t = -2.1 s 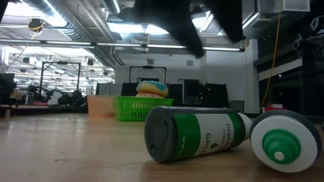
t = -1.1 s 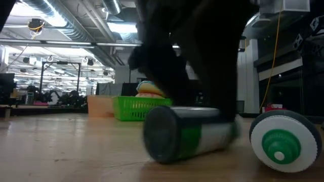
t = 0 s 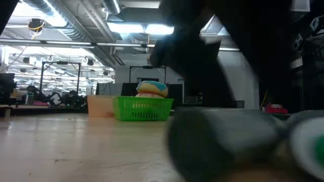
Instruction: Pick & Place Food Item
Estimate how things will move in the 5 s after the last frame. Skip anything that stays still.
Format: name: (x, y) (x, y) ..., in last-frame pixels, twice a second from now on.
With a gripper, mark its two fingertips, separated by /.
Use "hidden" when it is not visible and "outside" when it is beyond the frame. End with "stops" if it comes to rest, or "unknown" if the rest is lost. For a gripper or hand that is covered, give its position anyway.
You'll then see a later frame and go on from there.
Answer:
green food coloring bottle: (224, 142) (222, 144) (188, 142) (143, 138) (125, 129) (180, 95) hidden hidden hidden hidden hidden
robot's left gripper: (231, 117)/(278, 112) (207, 115)/(248, 112) (203, 122)/(243, 121) (179, 144)/(212, 151) (184, 144)/(199, 148) (224, 105)/(239, 104) outside outside outside outside (250, 53)/(299, 32)

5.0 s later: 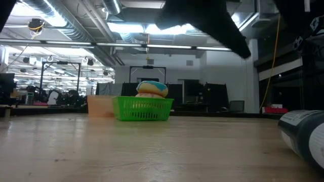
green food coloring bottle: (318, 141) (307, 141) (295, 140) (285, 127) (277, 95) (287, 49) hidden hidden hidden hidden hidden
robot's left gripper: (250, 53)/(299, 32) (258, 99)/(309, 86) (267, 114)/outside (280, 161)/outside (282, 156)/(313, 158) (290, 69)/(316, 59) outside outside outside outside outside

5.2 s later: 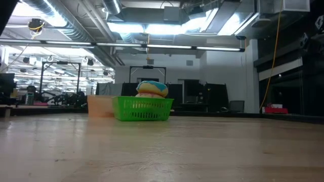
black food coloring bottle: hidden hidden hidden hidden (322, 145) (315, 141) (302, 50) (305, 7) hidden hidden hidden
robot's left gripper: outside (283, 13)/outside outside outside outside outside (320, 64)/outside (319, 8)/outside outside outside outside

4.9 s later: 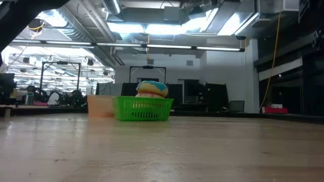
robot's left gripper: outside outside outside outside outside outside outside outside outside outside (83, 30)/(63, 22)
robot's right gripper: outside outside outside outside outside outside outside outside outside outside/(296, 4) (308, 12)/(278, 26)

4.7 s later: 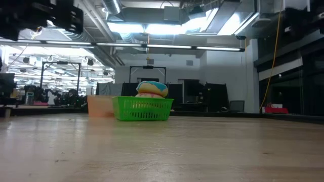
robot's left gripper: outside (86, 41)/(69, 33) (86, 44)/(68, 36) (95, 55)/(83, 48) (92, 66)/(80, 62) (91, 70)/(78, 65) (89, 75)/(76, 70) stops
robot's right gripper: outside/(288, 12) (301, 24)/(273, 36) (280, 37)/(261, 47) (264, 55)/(252, 62) (261, 81)/(251, 83) (271, 39)/(256, 46) (261, 60)/(252, 64) (260, 71)/(254, 74) (260, 71)/(254, 74) (260, 71)/(254, 74) (258, 67)/(256, 78)

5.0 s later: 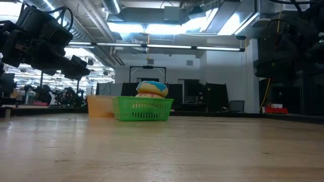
robot's left gripper: (90, 73)/(77, 68) (87, 71)/(73, 66) (86, 64)/(72, 58) (76, 12)/(59, 4) outside (69, 6)/outside (72, 30)/(53, 23) (70, 23)/(51, 15) stops

